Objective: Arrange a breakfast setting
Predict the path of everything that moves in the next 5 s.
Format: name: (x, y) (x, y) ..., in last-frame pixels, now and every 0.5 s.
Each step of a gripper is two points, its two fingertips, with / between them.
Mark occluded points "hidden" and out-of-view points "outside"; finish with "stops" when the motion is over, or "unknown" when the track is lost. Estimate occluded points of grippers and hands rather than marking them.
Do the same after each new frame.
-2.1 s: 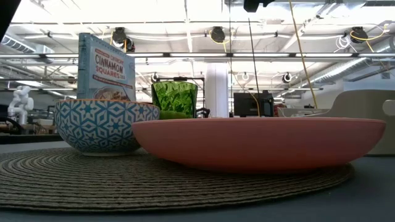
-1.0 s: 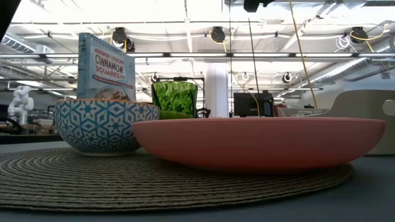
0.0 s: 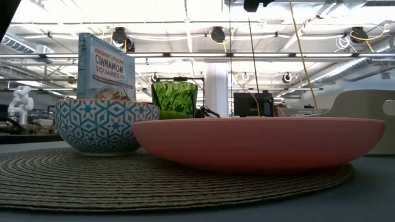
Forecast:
slice of bread: hidden hidden hidden hidden hidden hidden hidden (241, 115) (243, 123) (243, 126) hidden
robot's right gripper: outside outside outside outside outside outside/(259, 4) (249, 73)/(248, 78) (255, 111)/(255, 115) (264, 120)/(264, 124) (264, 118)/(262, 126) (265, 112)/(260, 131)

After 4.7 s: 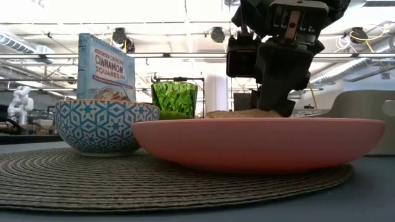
robot's right gripper: (264, 115)/(262, 128) (256, 117)/(254, 133) (253, 110)/(249, 126) (250, 102)/(246, 120) (258, 79)/(245, 110) (293, 42)/(276, 62) (295, 46)/(282, 54) (321, 72)/(300, 76) (326, 98)/(304, 96) (326, 111)/(305, 107) (332, 127)/(310, 121)

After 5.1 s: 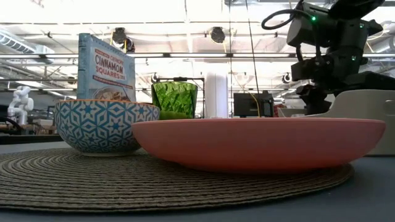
dark red apple: hidden hidden (319, 123) (312, 101) (289, 57) (262, 46) (256, 34) (250, 22) (249, 19) stops
robot's left gripper: outside outside outside outside outside (207, 5)/outside (224, 32)/(246, 10) (232, 23)/(253, 1) (235, 20)/(249, 5) stops
robot's right gripper: (331, 127)/(311, 122) (329, 127)/(312, 123) (328, 119)/(311, 117) (321, 98)/(305, 98) (297, 56)/(284, 61) (269, 42)/(259, 52) (256, 24)/(248, 38) (255, 16)/(246, 31) (253, 11)/(244, 27) (253, 10)/(243, 27) (255, 7)/(241, 27)

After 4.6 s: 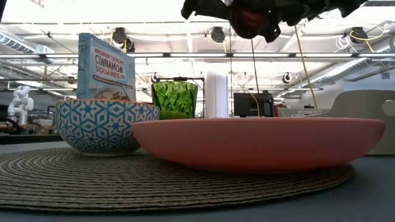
dark red apple: (249, 18) (249, 17) (250, 0) hidden hidden hidden hidden hidden hidden hidden hidden
robot's left gripper: (236, 19)/(248, 6) (235, 18)/(248, 5) outside outside outside outside outside outside outside outside outside
robot's right gripper: (253, 10)/(243, 27) (256, 9)/(242, 26) outside/(260, 16) outside/(267, 0) outside outside outside outside outside outside outside

